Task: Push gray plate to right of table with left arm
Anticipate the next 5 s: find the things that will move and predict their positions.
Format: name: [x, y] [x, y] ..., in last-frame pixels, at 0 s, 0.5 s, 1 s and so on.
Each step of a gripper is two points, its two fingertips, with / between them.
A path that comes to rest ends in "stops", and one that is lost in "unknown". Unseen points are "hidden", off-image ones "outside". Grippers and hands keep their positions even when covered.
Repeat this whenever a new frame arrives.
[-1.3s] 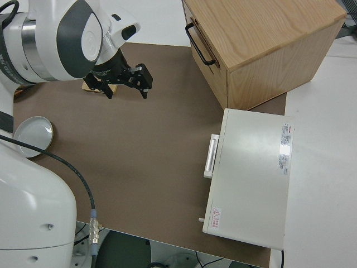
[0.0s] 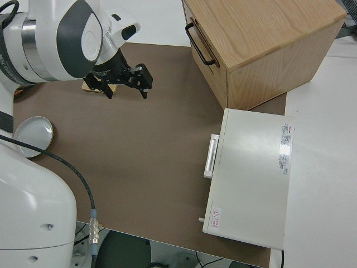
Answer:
gray plate: [33, 137] [33, 137] [33, 137] [33, 137] [33, 137] [33, 137] [33, 137] [35, 137] [41, 138] [51, 139] [74, 144]
left gripper: outside outside outside outside outside [21, 137]/[15, 140] [20, 137]/[16, 140] [21, 138]/[20, 139] [28, 138]/[27, 139] [37, 138]/[36, 140] [59, 144]/[58, 145]

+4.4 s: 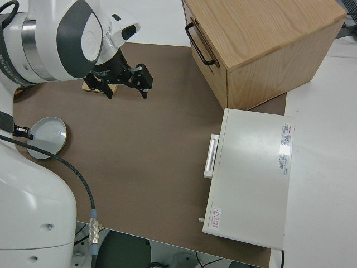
gray plate: [47, 138] [70, 143] [93, 149] [112, 153] [118, 153] [124, 153] stops
left gripper: [33, 137]/[32, 138] [55, 143]/[54, 144] [77, 149]/[76, 150] [95, 154]/[94, 155] [101, 154]/[100, 154] [105, 154]/[104, 153] [73, 140]/[69, 140] [42, 125]/[35, 127] [23, 116]/[14, 119] outside outside

